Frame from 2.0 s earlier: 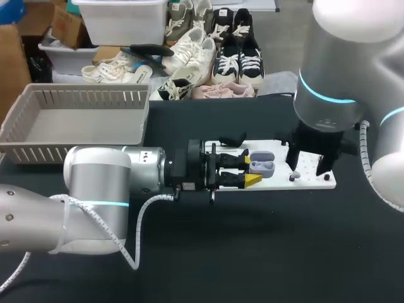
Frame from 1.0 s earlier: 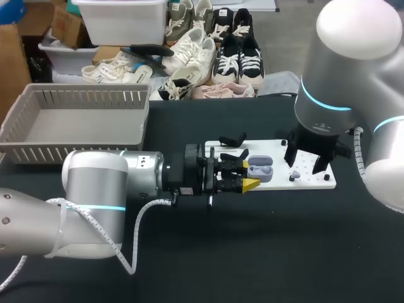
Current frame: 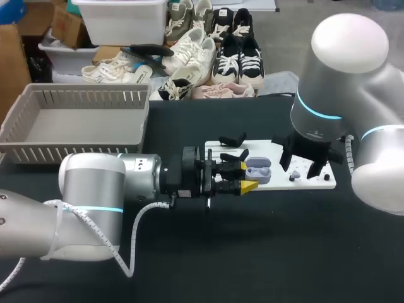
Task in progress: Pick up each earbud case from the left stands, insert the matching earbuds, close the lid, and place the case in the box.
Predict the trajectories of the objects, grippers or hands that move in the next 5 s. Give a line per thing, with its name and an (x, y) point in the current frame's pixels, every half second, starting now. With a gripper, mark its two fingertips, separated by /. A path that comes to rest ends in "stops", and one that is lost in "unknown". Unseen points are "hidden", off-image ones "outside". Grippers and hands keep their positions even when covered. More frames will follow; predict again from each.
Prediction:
lavender earbud: (295, 174) (295, 174) (295, 174) (295, 174) (295, 174) (295, 174) (296, 175) (297, 174) (301, 170) (306, 162) (301, 158)
robot's right gripper: (289, 169)/(308, 175) (293, 172)/(309, 178) (292, 175)/(306, 180) (291, 175)/(304, 179) (292, 175)/(303, 179) (293, 175)/(303, 178) (294, 176)/(300, 178) (295, 175)/(301, 177) (298, 171)/(304, 173) (308, 158)/(314, 160) (302, 157)/(309, 157)

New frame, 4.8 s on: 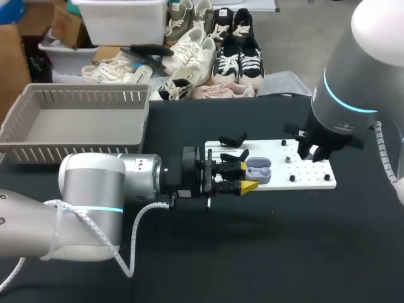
lavender earbud: (309, 157) (289, 159) (270, 162) (255, 162) (254, 160) (252, 161) (251, 163) (251, 164) stops
robot's right gripper: (307, 156)/(314, 158) (288, 156)/(296, 156) (267, 161)/(275, 160) (251, 162)/(259, 159) (250, 160)/(258, 157) (247, 161)/(255, 158) (247, 162)/(254, 159) (248, 163)/(255, 160) stops

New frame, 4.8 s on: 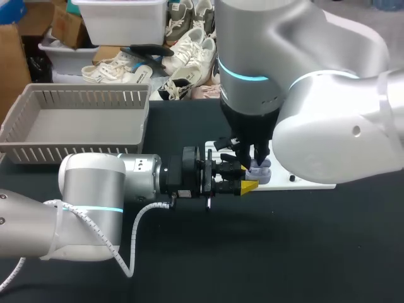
robot's right gripper: (250, 165)/(257, 162) (250, 166)/(257, 164) (250, 167)/(256, 164) (251, 167)/(257, 165) (250, 169)/(257, 166) (248, 169)/(258, 165) (245, 168)/(259, 162) (249, 154)/(283, 143) (260, 142)/(302, 134) (262, 154)/(302, 147) (262, 159)/(303, 152)

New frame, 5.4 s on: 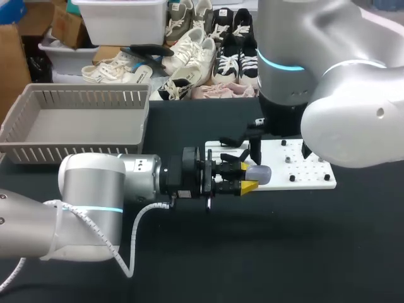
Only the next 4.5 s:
lavender earbud case: (258, 175) (258, 175) (245, 168) (201, 153) (165, 137) (135, 119) (110, 105) hidden hidden hidden
robot's left gripper: (257, 172)/(257, 182) (257, 172)/(257, 182) (243, 166)/(244, 175) (201, 150)/(204, 159) (145, 135)/(150, 143) (112, 116)/(118, 123) (107, 106)/(113, 111) (114, 91)/(133, 109) (147, 112)/(165, 135) (169, 133)/(186, 156)
robot's right gripper: (262, 162)/(303, 155) (271, 150)/(314, 144) (288, 157)/(332, 151) stops

